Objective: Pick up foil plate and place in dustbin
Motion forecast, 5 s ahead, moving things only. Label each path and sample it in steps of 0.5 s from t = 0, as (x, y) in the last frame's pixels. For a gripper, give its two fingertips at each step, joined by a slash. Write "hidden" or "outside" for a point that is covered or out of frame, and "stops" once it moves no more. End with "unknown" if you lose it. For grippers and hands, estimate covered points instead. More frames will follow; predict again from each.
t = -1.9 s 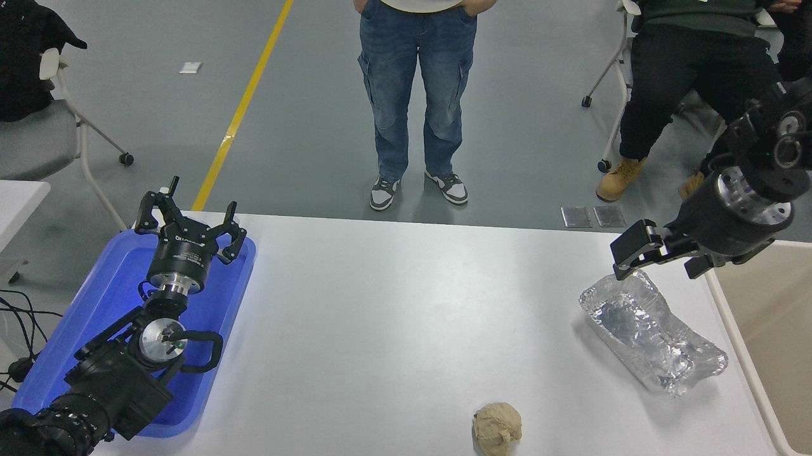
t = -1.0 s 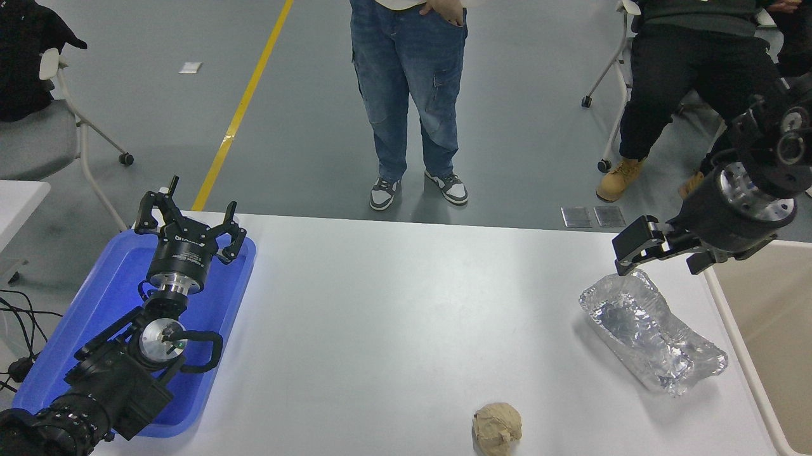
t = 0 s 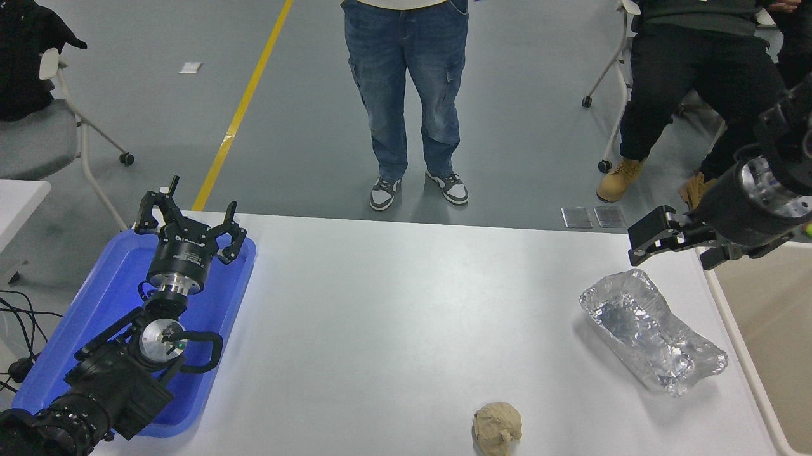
crumpled foil plate: (650, 332) (650, 332) (650, 332) (650, 332) (650, 332) (650, 332) (637, 333) (627, 332) (645, 309) (687, 245) (723, 187)
robot's right gripper: (638, 256)/(705, 261) (688, 245)/(752, 274) (729, 296)/(787, 339) (698, 335)/(744, 379) (693, 361)/(732, 403) (689, 357)/(720, 390) (683, 367)/(687, 372) (677, 376)/(677, 376) (699, 351)/(699, 351) (757, 273)/(757, 273) outside

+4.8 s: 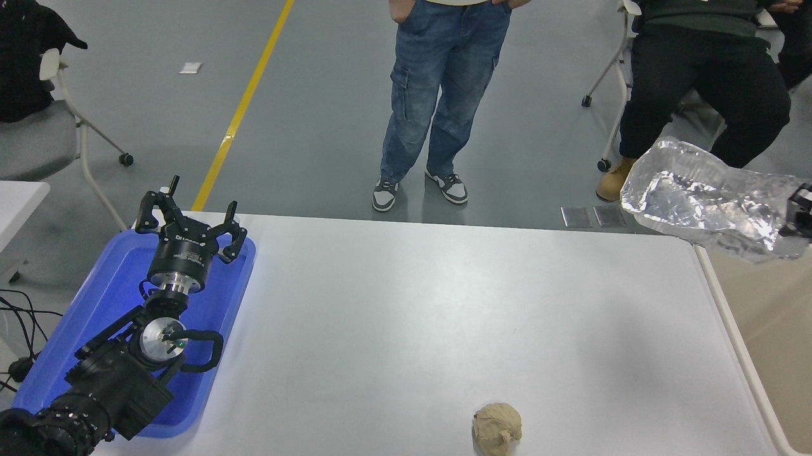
crumpled foil plate: (714, 200) (738, 165) (763, 165) (798, 199) (803, 256) (798, 294) (795, 314) hidden hidden hidden hidden
robot's right gripper: (792, 231)/(792, 231) outside outside outside outside outside outside outside outside (738, 125)/(793, 147) (630, 112)/(685, 121)

